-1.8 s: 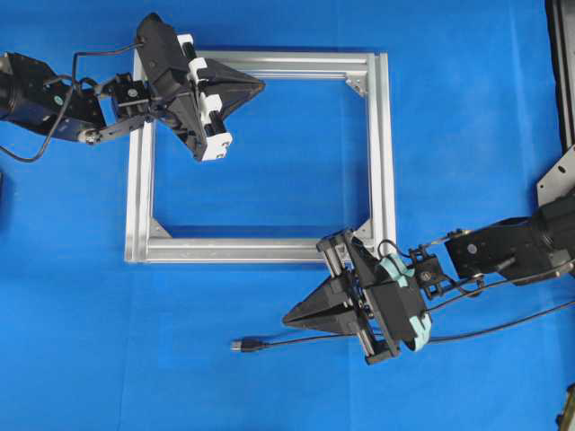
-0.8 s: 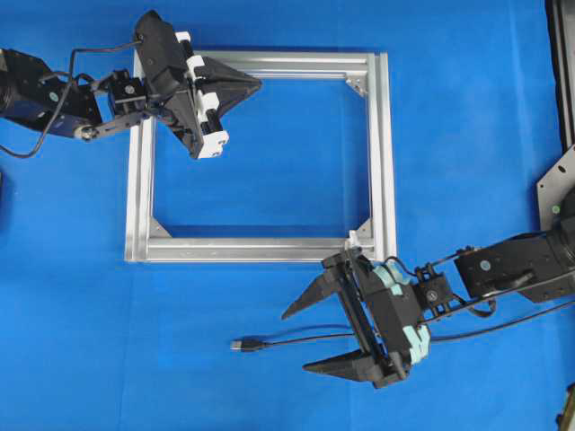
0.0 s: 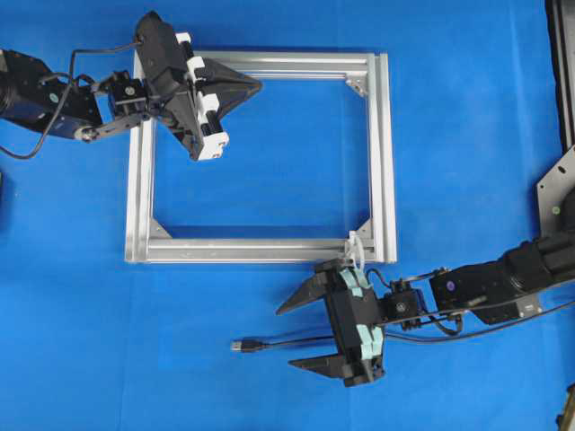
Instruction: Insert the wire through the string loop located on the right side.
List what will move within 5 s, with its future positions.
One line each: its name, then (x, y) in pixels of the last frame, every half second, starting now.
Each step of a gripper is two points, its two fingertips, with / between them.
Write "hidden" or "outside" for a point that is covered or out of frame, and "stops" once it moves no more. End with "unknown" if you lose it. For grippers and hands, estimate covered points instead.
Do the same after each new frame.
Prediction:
black wire with USB plug: (402, 339) (402, 338) (402, 335) (402, 334) (403, 334) (404, 332) (404, 332) (409, 329) (439, 304) (471, 279) (475, 263)
robot's left gripper: (259, 88)/(260, 92) (259, 90)/(261, 94) (258, 91)/(259, 95) (258, 94)/(259, 98) (257, 94)/(259, 98) (257, 94)/(258, 98) (257, 94)/(258, 98) (256, 95)/(257, 99) (257, 97)/(258, 101) (257, 100)/(258, 104) (258, 103)/(259, 106)
robot's right gripper: (288, 368)/(278, 312) (286, 361)/(279, 315) (283, 340)/(283, 339) (286, 345)/(285, 344) (291, 346)/(291, 344) (292, 346)/(291, 344) (292, 345)/(292, 344) (296, 343)/(296, 342) (364, 322)/(363, 320) (433, 292)/(432, 291) (437, 279)/(437, 277)

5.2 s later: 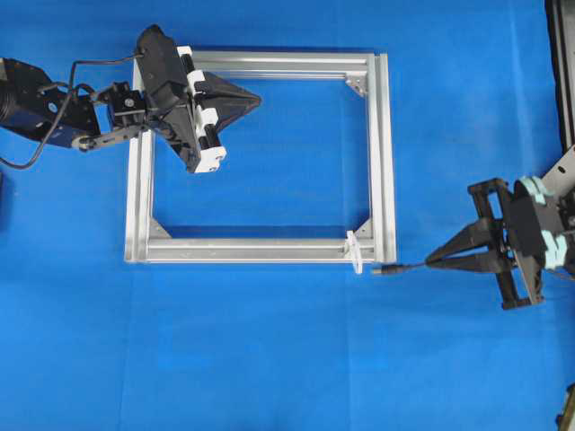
black wire with USB plug: (473, 255) (473, 239) (473, 239) (473, 239) (472, 239) (471, 238) (470, 238) (461, 245) (444, 255) (438, 257) (438, 257)
robot's left gripper: (258, 103)/(259, 107) (259, 107)/(260, 111) (259, 108)/(260, 112) (259, 108)/(260, 112) (259, 107)/(260, 111) (259, 108)/(260, 112) (260, 110)/(261, 114) (260, 111)/(261, 115) (259, 111)/(260, 115) (257, 112)/(258, 116) (265, 179)/(265, 183)
robot's right gripper: (433, 265)/(432, 264) (428, 247)/(428, 245) (428, 247)/(427, 245) (428, 247)/(428, 245) (428, 247)/(428, 245) (427, 247)/(427, 245) (425, 247)/(425, 245) (411, 248)/(411, 246) (366, 259)/(366, 257) (357, 258)/(357, 256) (358, 258)/(357, 257)

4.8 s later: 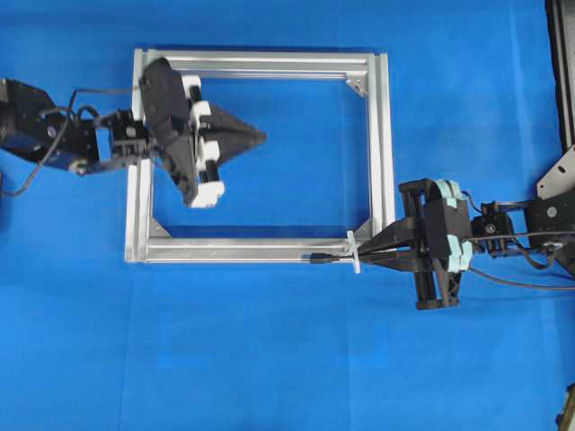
robot's left gripper: (263, 140)/(263, 144) (260, 239)/(260, 243) (261, 266)/(260, 270) (308, 253)/(308, 258) (339, 238)/(336, 296) (342, 235)/(338, 296) (340, 236)/(336, 296) (334, 236)/(332, 294) (334, 236)/(332, 293) (334, 237)/(332, 293) (332, 249)/(331, 280)

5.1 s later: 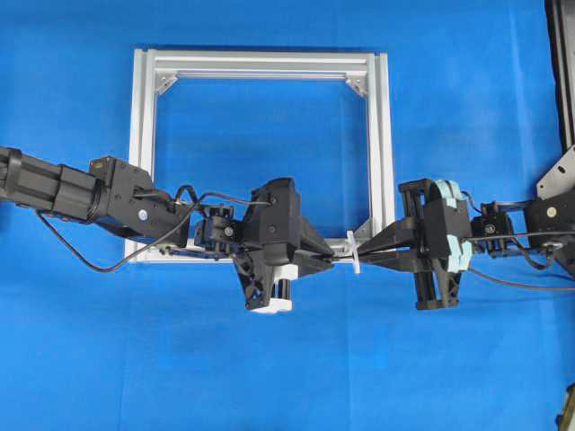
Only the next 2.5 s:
black wire with USB plug: (438, 257) (438, 260) (438, 263) (436, 263) (408, 271) (367, 270)
robot's left gripper: (331, 257)/(330, 270) (330, 256)/(329, 268) (329, 257)/(329, 267) (328, 257)/(328, 267) (264, 245)/(264, 255) (184, 231)/(183, 242)
robot's right gripper: (357, 258)/(357, 256) (357, 258)/(357, 256) (359, 282)/(356, 237) (361, 289)/(356, 233) stops

